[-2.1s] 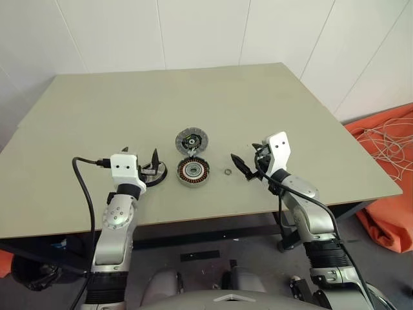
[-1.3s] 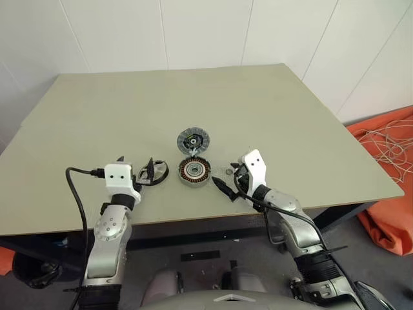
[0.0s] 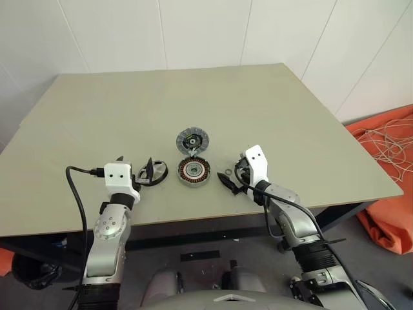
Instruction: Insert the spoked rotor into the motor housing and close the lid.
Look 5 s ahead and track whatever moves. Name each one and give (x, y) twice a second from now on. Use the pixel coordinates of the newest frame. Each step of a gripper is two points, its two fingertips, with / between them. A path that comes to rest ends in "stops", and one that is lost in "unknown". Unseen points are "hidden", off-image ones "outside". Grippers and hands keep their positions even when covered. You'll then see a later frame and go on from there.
small metal ring: (228, 172) (226, 171) (215, 166) (200, 164) (193, 169) (192, 169) (194, 170) (194, 170) (194, 170) (194, 170) hidden
right gripper: (217, 172)/(235, 164) (224, 168)/(229, 166) (214, 165)/(219, 161) (199, 163)/(204, 159) (191, 169)/(197, 163) (189, 169)/(195, 163) (187, 169)/(198, 159) (191, 161)/(194, 158) (193, 162)/(195, 160) (192, 168)/(194, 166) (189, 168)/(191, 166)

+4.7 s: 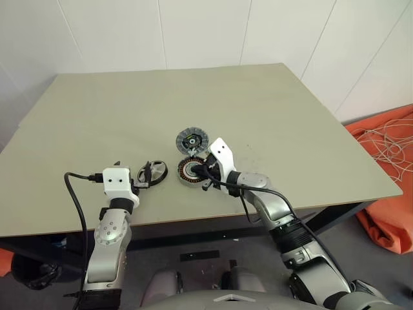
left gripper: (119, 161)/(148, 161) (119, 161)/(148, 161) (119, 162)/(148, 161) (119, 162)/(148, 161) (119, 162)/(149, 161) (120, 162)/(150, 161) (120, 162)/(150, 161) (120, 162)/(150, 161) (116, 164)/(145, 166) (117, 179)/(141, 177) (133, 179)/(144, 175)
right gripper: (191, 169)/(193, 167) (187, 168)/(189, 166) (185, 163)/(187, 161) (185, 166)/(187, 164) (186, 167)/(188, 165) (187, 170)/(188, 168) (184, 159)/(186, 157) (186, 161)/(188, 159) (197, 157)/(199, 155) (202, 153)/(204, 151) (202, 153)/(204, 151)

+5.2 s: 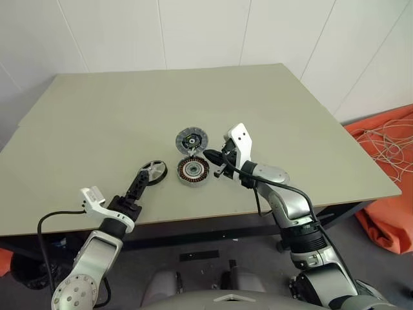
spoked rotor: (153, 173) (153, 173) (153, 173) (156, 172) (154, 167) (174, 161) (184, 164) (194, 163) (198, 165) (196, 164) (195, 168)
left gripper: (142, 173)/(146, 170) (146, 178)/(149, 173) (145, 177)/(152, 166) (147, 178)/(151, 172) (146, 175)/(148, 171) (165, 169)/(167, 165) (175, 169)/(178, 166) (185, 168)/(187, 164) (190, 170)/(193, 166) (187, 170)/(190, 156) (180, 170)/(185, 159)
right gripper: (203, 152)/(205, 150) (204, 152)/(206, 150) (205, 152)/(207, 150) (205, 152)/(207, 150) (205, 152)/(207, 150) (209, 150)/(211, 148) (215, 159)/(217, 157) stops

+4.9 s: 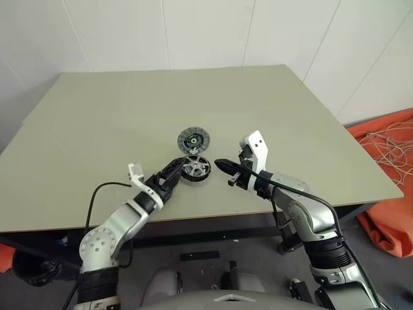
left gripper: (180, 170)/(185, 158) (182, 169)/(185, 165) (187, 168)/(190, 166) (193, 167)/(195, 167) (197, 163)/(199, 165) (146, 155)/(149, 154) (139, 156)/(141, 155) (142, 159)/(145, 158) (144, 161)/(146, 160) stops
right gripper: (214, 161)/(216, 160) (212, 160)/(214, 158) (212, 160)/(214, 158) (211, 159)/(213, 157) (211, 158)/(213, 156) (203, 164)/(205, 161) (207, 172)/(206, 158) (213, 182)/(210, 152) (213, 188)/(210, 149) (216, 187)/(211, 149) (216, 181)/(212, 152)

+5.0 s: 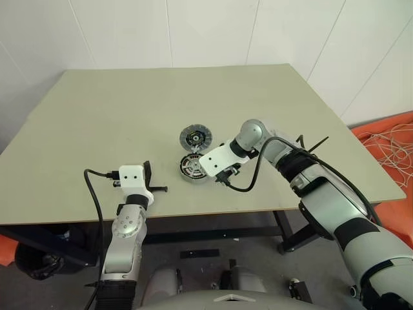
spoked rotor: (195, 167) (198, 164) (200, 163) (200, 165) (201, 167) (201, 161) (197, 164) stops
round motor housing: (195, 169) (198, 167) (199, 166) (201, 167) (202, 169) (201, 163) (197, 166) stops
round grey motor lid: (196, 138) (206, 138) (212, 138) (215, 140) (218, 143) (223, 152) (221, 156) (221, 156) (219, 155) (217, 155) (203, 155)
right gripper: (216, 181)/(212, 152) (211, 171)/(209, 155) (207, 165)/(206, 159) (204, 171)/(203, 166) (201, 177)/(199, 174) (191, 168)/(190, 165) (191, 171)/(190, 169) (192, 112)/(192, 110) (207, 133)/(207, 130) (221, 154)/(222, 151) (204, 160)/(204, 158)

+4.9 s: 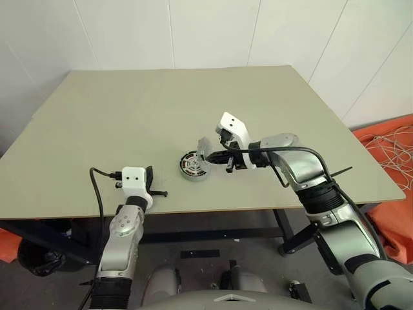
round grey motor lid: (205, 154) (197, 157) (195, 161) (195, 161) (195, 161) (195, 161) (195, 162) (194, 163) stops
left gripper: (149, 167)/(152, 166) (149, 167)/(152, 166) (149, 166)/(152, 165) (148, 165)/(150, 164) (146, 163)/(149, 163) (153, 166)/(156, 167) (157, 168)/(160, 169) (158, 169)/(161, 169) stops
right gripper: (206, 160)/(206, 158) (195, 161)/(196, 159) (192, 161)/(194, 160) (189, 162)/(200, 154) (187, 163)/(206, 148) (181, 165)/(200, 147) (183, 163)/(200, 146) (183, 164)/(199, 148) (183, 166)/(198, 150) stops

